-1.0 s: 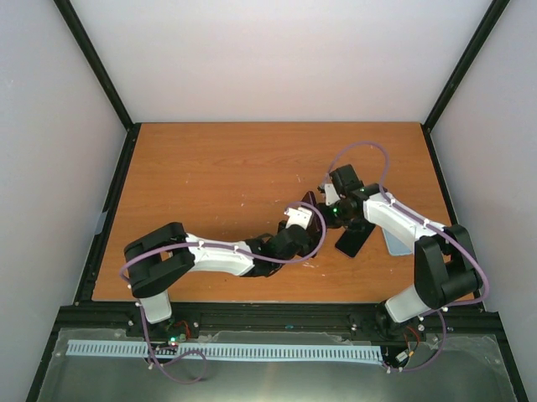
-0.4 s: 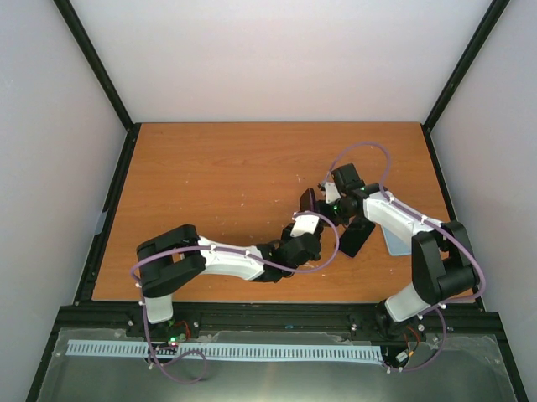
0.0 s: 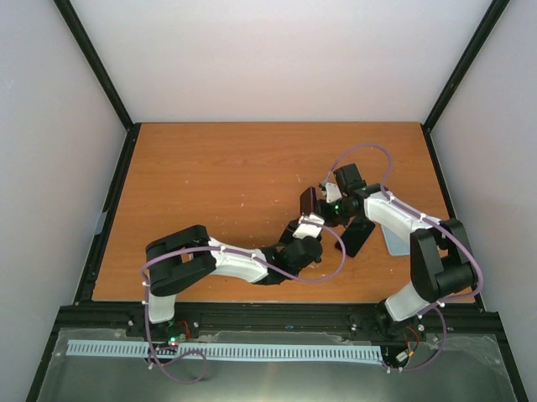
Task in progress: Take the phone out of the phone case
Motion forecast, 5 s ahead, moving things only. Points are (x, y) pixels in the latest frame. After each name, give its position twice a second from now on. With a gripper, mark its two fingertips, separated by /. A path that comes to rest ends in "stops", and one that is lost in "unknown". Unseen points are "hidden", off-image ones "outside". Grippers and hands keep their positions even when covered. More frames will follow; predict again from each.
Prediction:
dark phone with purple edges: (307, 207) (301, 206) (288, 204) (286, 218) (299, 231) (304, 238) stops
black phone case: (309, 207) (307, 208) (321, 210) (352, 189) (389, 185) (390, 192) (402, 201) (438, 209) (429, 223) (423, 228) (405, 229)
light blue phone case: (396, 233) (396, 233) (396, 233) (396, 233) (396, 233) (396, 233) (396, 233) (396, 233) (396, 233) (396, 233) (378, 232)
robot's left gripper: (298, 218)/(313, 226) (300, 218)/(304, 221) (282, 212)/(284, 213) (281, 225)/(282, 226) (303, 239)/(304, 240) (307, 254)/(310, 260) (311, 250)/(326, 273) (293, 240)/(313, 261) (287, 241)/(309, 261) stops
robot's right gripper: (310, 221)/(312, 221) (304, 219)/(306, 220) (319, 223)/(321, 223) (355, 198)/(358, 198) (391, 198)/(394, 198) (390, 204)/(392, 204) (400, 212)/(403, 212) (441, 221)/(443, 221) (434, 234)/(436, 234) (424, 240)/(426, 240) (405, 240)/(407, 240)

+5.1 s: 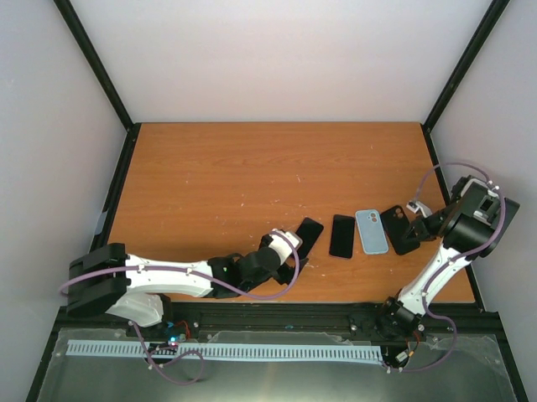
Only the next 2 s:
robot's left gripper: (285, 240)/(307, 260) (275, 237)/(299, 256) (233, 210)/(262, 217) (200, 161)/(233, 161) (153, 128)/(193, 125)
robot's right gripper: (402, 241)/(405, 241) (411, 236)/(422, 237) (410, 210)/(427, 204) (381, 169)/(414, 158) (387, 134)/(427, 131)

